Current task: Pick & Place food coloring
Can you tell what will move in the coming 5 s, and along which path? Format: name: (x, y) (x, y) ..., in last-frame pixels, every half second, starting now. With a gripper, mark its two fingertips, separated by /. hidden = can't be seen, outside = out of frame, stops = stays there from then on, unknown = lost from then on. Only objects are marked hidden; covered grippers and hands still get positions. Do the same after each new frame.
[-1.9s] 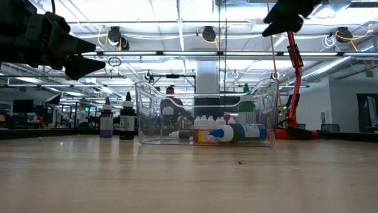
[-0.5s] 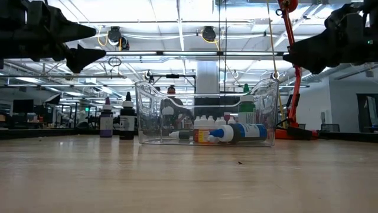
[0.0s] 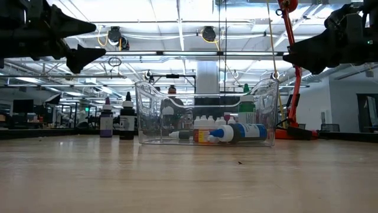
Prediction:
purple food coloring bottle: (106, 118) (106, 118) (106, 118) (106, 118) (108, 113) (119, 85) (130, 57) (154, 55) (175, 100) (180, 114) (182, 115)
robot's left gripper: (109, 53)/(100, 31) (96, 57)/(109, 42) (93, 66)/(108, 70) (97, 100)/(109, 104) (97, 114)/(108, 120) (100, 116)/(104, 118) (110, 86)/(114, 87) (157, 36)/(158, 33) (169, 95)/(169, 97) (173, 110)/(174, 111) (154, 77)/(156, 78)

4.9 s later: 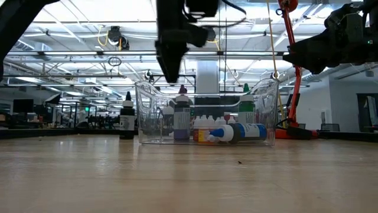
black food coloring bottle: (127, 118) (127, 118) (127, 118) (140, 92) (154, 66) (167, 40) (182, 89) (180, 106) (180, 112) stops
robot's left gripper: (166, 87)/(169, 87) (126, 74)/(133, 76) (115, 111)/(124, 112) (119, 116)/(124, 115) (129, 88)/(131, 86) (162, 40)/(162, 36) (172, 87)/(171, 85) (171, 104)/(171, 102) (172, 110)/(173, 107) (175, 33)/(174, 12) (134, 38)/(136, 19)

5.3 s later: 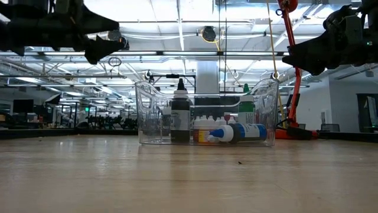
robot's left gripper: (128, 47)/(123, 28) (110, 47)/(105, 31) (100, 62)/(94, 47) (100, 73)/(96, 59) stops

